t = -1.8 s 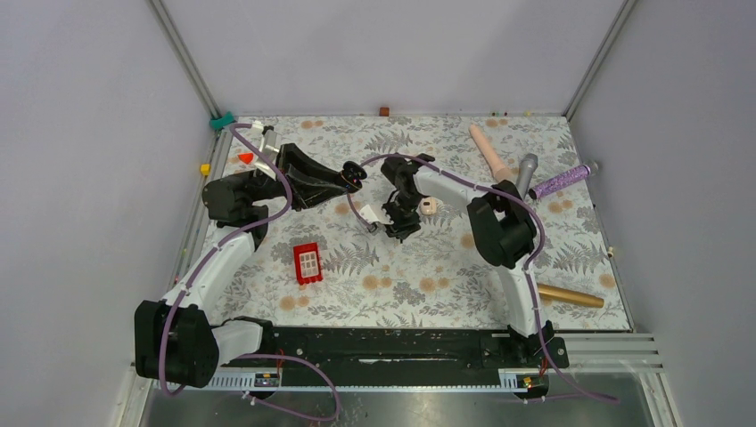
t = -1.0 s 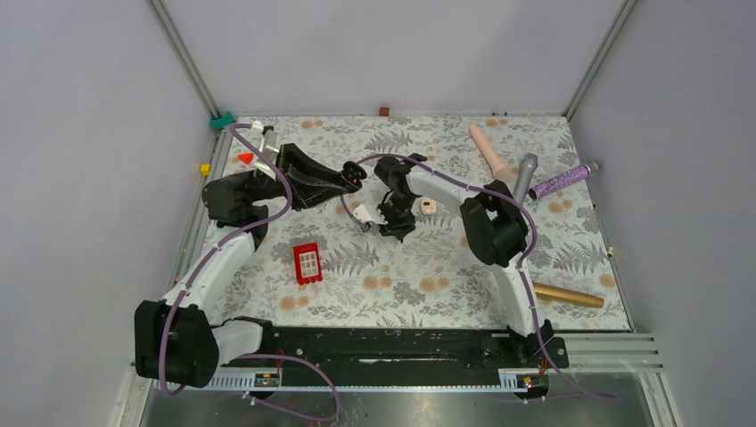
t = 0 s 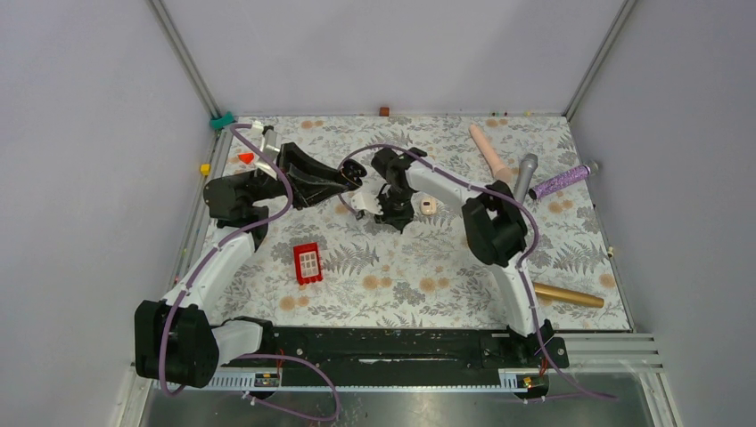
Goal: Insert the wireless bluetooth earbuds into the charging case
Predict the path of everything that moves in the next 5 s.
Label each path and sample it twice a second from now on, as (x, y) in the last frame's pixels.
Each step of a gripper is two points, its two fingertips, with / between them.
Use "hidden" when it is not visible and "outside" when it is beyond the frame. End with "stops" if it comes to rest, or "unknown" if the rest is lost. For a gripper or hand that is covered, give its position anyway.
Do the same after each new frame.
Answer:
black charging case: (353, 172) (356, 167) (375, 178) (390, 189) (391, 187) (389, 189) stops
robot's left gripper: (348, 176)/(348, 184) (349, 169)/(350, 176) (372, 182)/(374, 187) (387, 191)/(388, 194) stops
robot's right gripper: (400, 229)/(398, 225) (431, 181)/(432, 177) (454, 150)/(458, 145) (425, 165)/(429, 161) (406, 180)/(409, 175) (404, 186)/(407, 181) stops

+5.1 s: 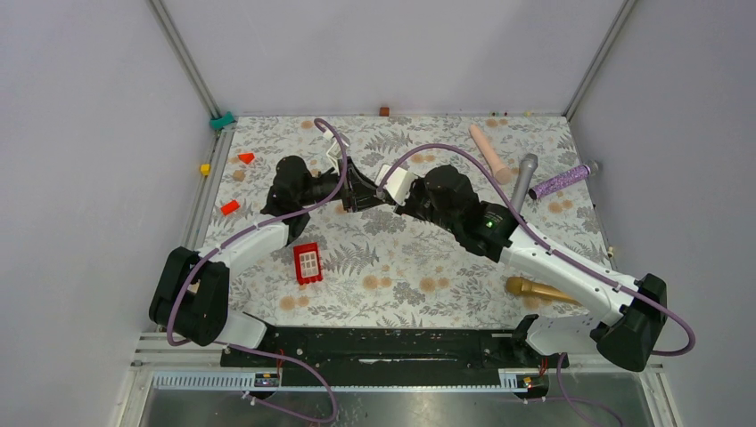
black charging case: (387, 195) (387, 195) (389, 193) (389, 188) (384, 186) (375, 191) (372, 197) (375, 202) stops
robot's left gripper: (389, 192)/(391, 196) (389, 193)/(391, 197) (389, 192)/(390, 196) (387, 187)/(387, 191) (382, 189)/(382, 194) (370, 195)/(370, 203) (369, 199)/(369, 208) (371, 205)/(371, 214) stops
robot's right gripper: (401, 191)/(404, 186) (400, 194)/(402, 189) (398, 194)/(404, 182) (391, 200)/(399, 182) (395, 196)/(414, 156) (398, 193)/(418, 155) (390, 197)/(408, 160) (388, 197)/(405, 161) (388, 198)/(403, 159) (389, 199)/(401, 158) (386, 206)/(396, 165)

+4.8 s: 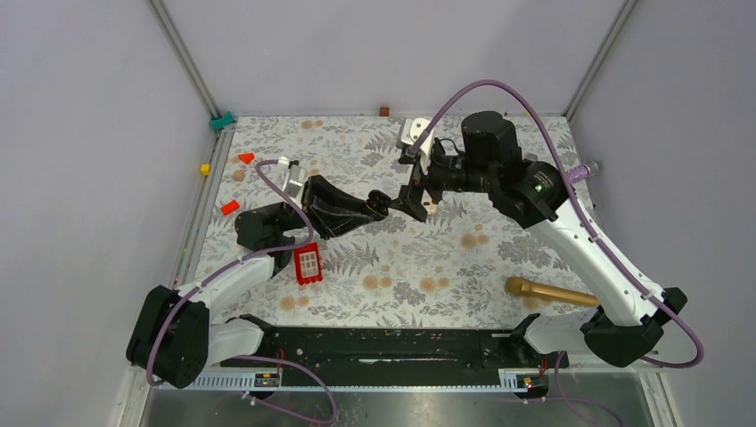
black charging case: (378, 203) (378, 204) (380, 208) (382, 211) (385, 205) (388, 192) (388, 193) (391, 209) stops
robot's left gripper: (375, 207)/(374, 215) (375, 207)/(375, 216) (377, 209)/(376, 217) (379, 209)/(378, 217) (383, 197)/(383, 204) (386, 188)/(389, 192) (384, 196)/(388, 199) (389, 211)/(393, 212) (389, 210)/(395, 210) (376, 206)/(398, 207) (312, 155)/(338, 166)
robot's right gripper: (387, 202)/(399, 161) (387, 199)/(400, 159) (389, 189)/(409, 154) (393, 206)/(407, 167) (401, 201)/(420, 163) (435, 207)/(462, 178) (442, 204)/(471, 178) (443, 199)/(474, 174) (444, 198)/(475, 173) (446, 198)/(477, 174) (453, 200)/(485, 176)

